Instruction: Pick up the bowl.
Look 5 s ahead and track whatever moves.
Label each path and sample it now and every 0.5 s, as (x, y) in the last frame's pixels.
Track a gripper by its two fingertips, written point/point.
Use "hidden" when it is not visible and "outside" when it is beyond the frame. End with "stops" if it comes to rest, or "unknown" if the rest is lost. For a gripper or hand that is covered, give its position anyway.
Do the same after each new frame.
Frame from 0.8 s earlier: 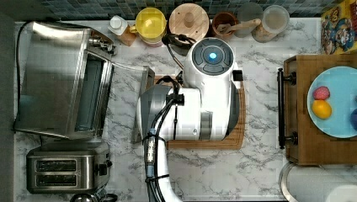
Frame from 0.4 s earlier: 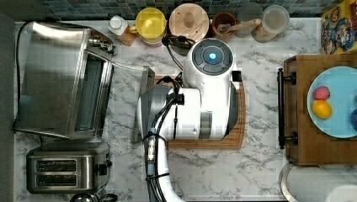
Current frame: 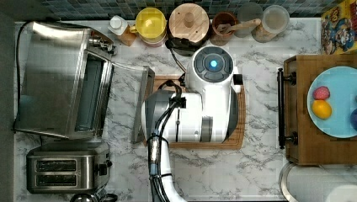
black bowl: hidden hidden (212, 102) (212, 102) (212, 102) (214, 101) (216, 104) (216, 103) (214, 101) (209, 102) (201, 100)
gripper: (203, 100)/(199, 96) (215, 120)/(211, 116) (242, 127)/(232, 114) (248, 128)/(238, 116) (244, 129)/(235, 118) (242, 130)/(233, 119) (242, 127)/(239, 124) (241, 125)/(238, 122) (240, 123)/(237, 120) (235, 125)/(232, 122) (226, 117)/(222, 114)

